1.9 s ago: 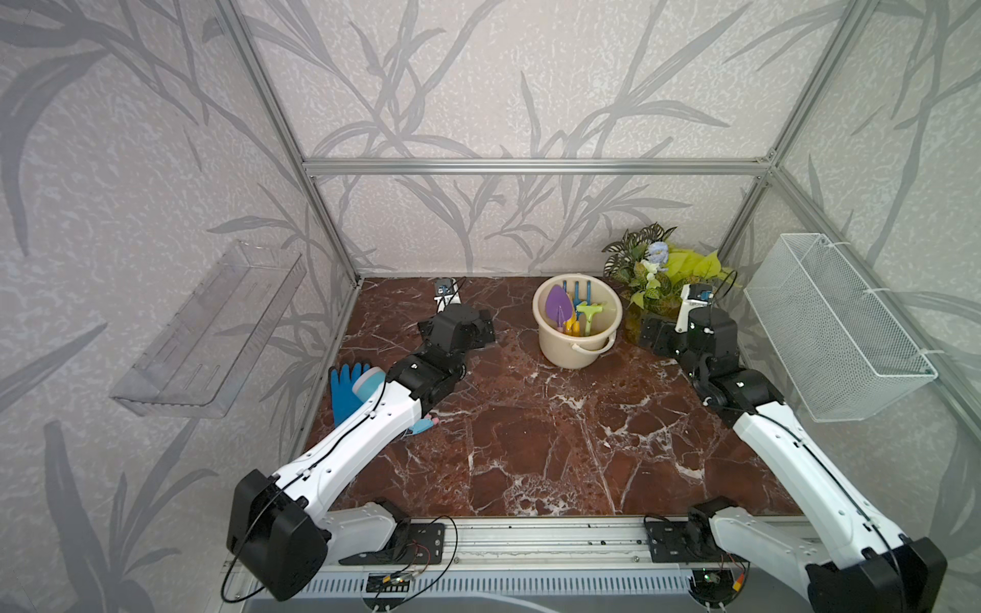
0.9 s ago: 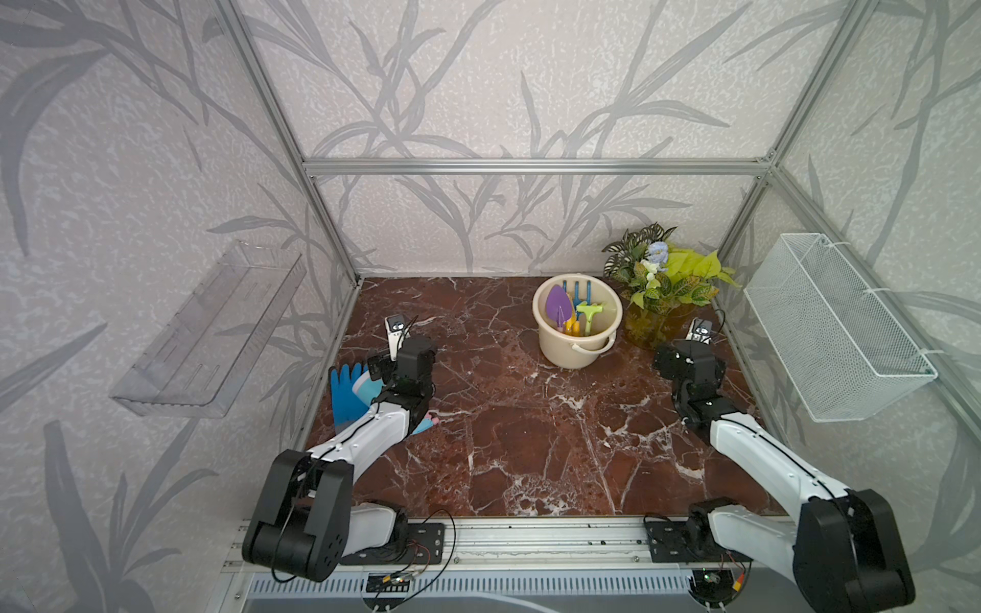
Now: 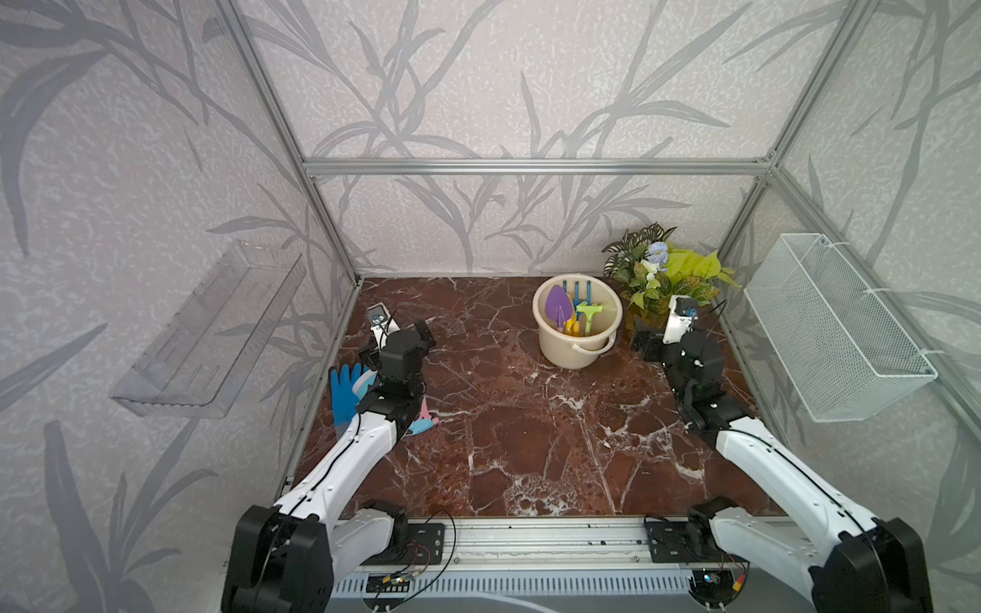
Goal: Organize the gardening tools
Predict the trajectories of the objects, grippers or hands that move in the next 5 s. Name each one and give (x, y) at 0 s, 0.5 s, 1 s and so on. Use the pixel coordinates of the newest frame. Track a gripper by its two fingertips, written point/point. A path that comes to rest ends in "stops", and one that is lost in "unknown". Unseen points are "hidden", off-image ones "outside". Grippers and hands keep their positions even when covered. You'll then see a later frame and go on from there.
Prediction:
blue spray bottle with pink trigger: (386, 397) (386, 397) (386, 397) (387, 396) (402, 380) (466, 354) (508, 354) (531, 361) (540, 363) (546, 357) (561, 336)
robot's left gripper: (372, 337)/(412, 318) (375, 401)/(402, 378) (382, 423)/(403, 402) (394, 425)/(410, 411) (410, 407)/(421, 400) (463, 382)/(474, 380) (504, 376)/(513, 380) (525, 385)/(533, 390) (533, 388)/(540, 394) (532, 386)/(541, 394) (509, 363)/(536, 381)
robot's right gripper: (634, 317)/(675, 319) (596, 325)/(627, 323) (586, 333)/(615, 330) (589, 332)/(619, 329) (590, 333)/(620, 332) (567, 345)/(586, 344) (546, 343)/(556, 342) (530, 337)/(535, 334) (532, 339)/(534, 334) (540, 341)/(542, 336) (555, 325)/(558, 320)

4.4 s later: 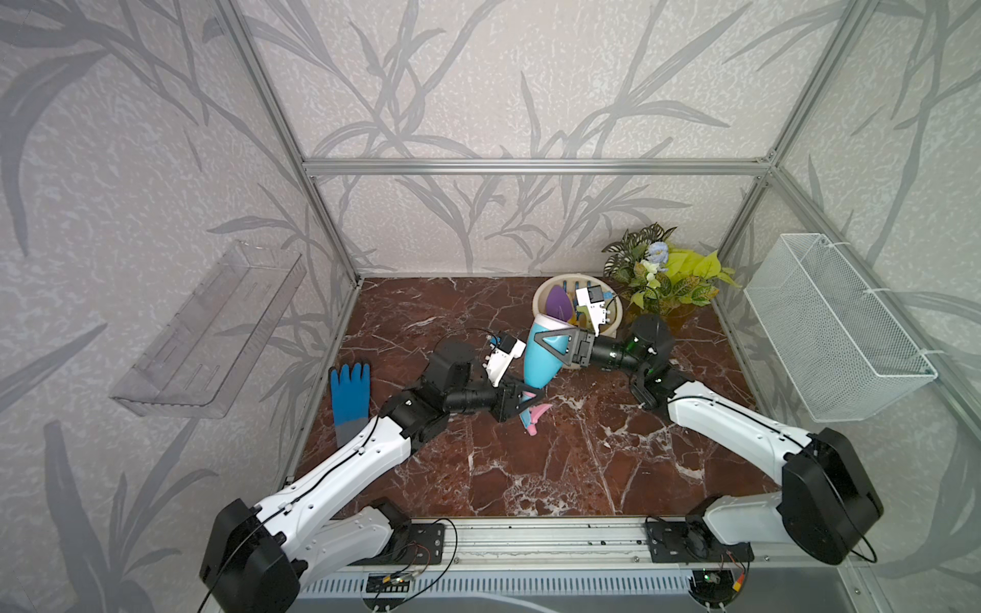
blue spray bottle with pink trigger: (543, 362) (558, 340) (572, 320) (574, 315) (575, 313) (576, 311) (576, 310) (576, 309) (576, 307) (576, 302) (570, 294)
robot's left gripper: (533, 387)/(541, 394) (517, 370)/(541, 388) (506, 345)/(525, 352) (522, 339)/(528, 344) (536, 341)/(536, 347) (538, 343)/(537, 345) (531, 343)/(531, 345) (527, 341)/(528, 343) (527, 340)/(530, 346) (540, 349)/(542, 354) (535, 346)/(536, 347)
robot's right gripper: (538, 340)/(540, 336) (550, 330)/(553, 326) (580, 304)/(579, 295) (589, 297)/(583, 281) (589, 302)/(581, 283) (598, 303)/(586, 281) (601, 301)/(591, 277) (597, 297)/(588, 278) (596, 295)/(588, 280) (598, 290)/(592, 276) (604, 294)/(599, 279)

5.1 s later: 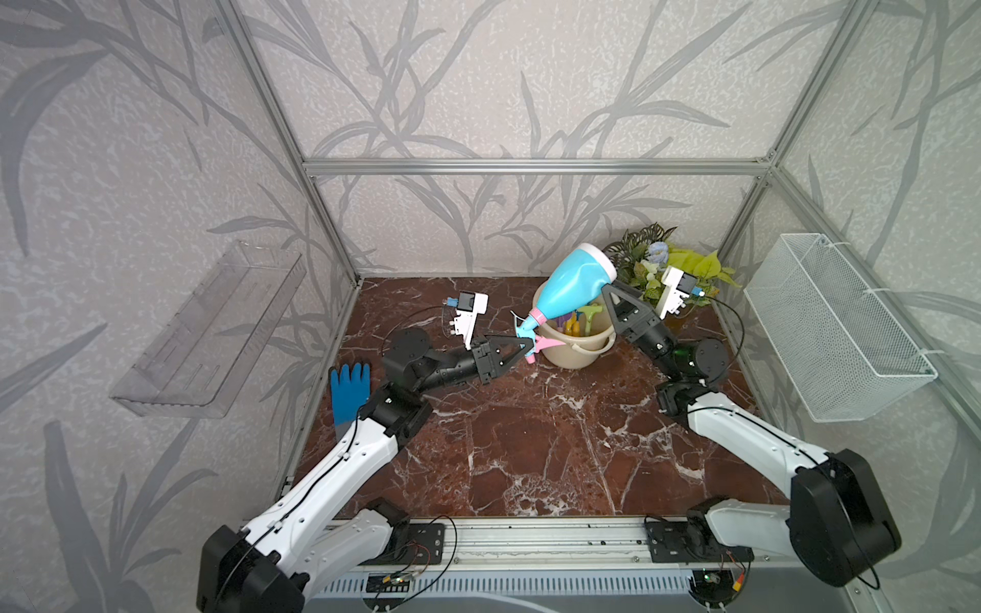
blue spray bottle with pink trigger: (569, 293) (523, 287) (511, 295) (535, 308) (556, 313) (560, 318) (558, 325) (550, 317) (517, 310) (503, 321) (518, 337)
robot's left gripper: (528, 340)/(530, 342) (494, 318)/(498, 319) (476, 333)/(482, 334) (501, 347)/(506, 350) (515, 349)/(519, 352) (515, 346)/(519, 349) (511, 343)/(515, 346) (507, 339)/(511, 341) (481, 320)/(486, 322) (476, 324)/(482, 326) (492, 336)/(497, 339)
robot's right gripper: (608, 293)/(605, 281) (614, 298)/(628, 295) (581, 310)/(599, 305) (567, 300)/(580, 304) (584, 279)/(577, 288) (585, 294)/(577, 303) (582, 310)/(574, 318) (582, 316)/(576, 323) (598, 315)/(605, 320) (585, 326)/(598, 333) (539, 314)/(558, 313)

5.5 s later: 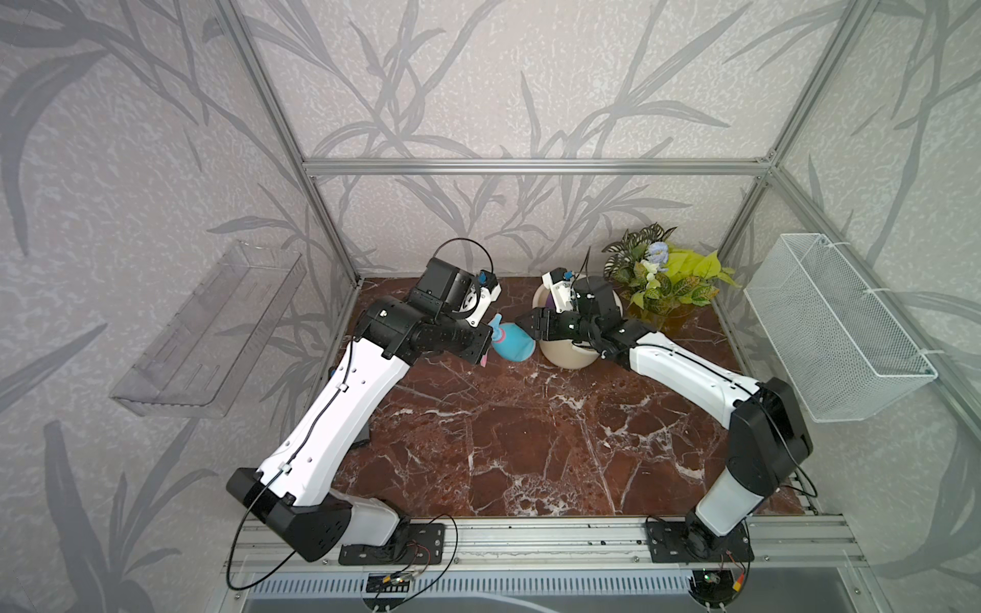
blue spray bottle with pink trigger: (512, 342) (503, 366) (506, 377) (501, 383) stops
robot's left gripper: (485, 339)/(490, 342) (486, 351)/(491, 353) (493, 356)/(498, 358) (498, 354)/(506, 359) (498, 340)/(516, 350) (484, 316)/(514, 329) (451, 318)/(493, 328) (390, 355)/(431, 350) (384, 358)/(423, 351) stops
robot's right gripper: (514, 321)/(529, 320) (502, 343)/(516, 342) (496, 349)/(512, 347) (498, 357)/(514, 355) (498, 359)/(516, 356) (509, 337)/(531, 330) (542, 322)/(572, 312) (639, 350)/(679, 353) (654, 357)/(692, 363) (653, 351)/(691, 357) (653, 350)/(690, 355)

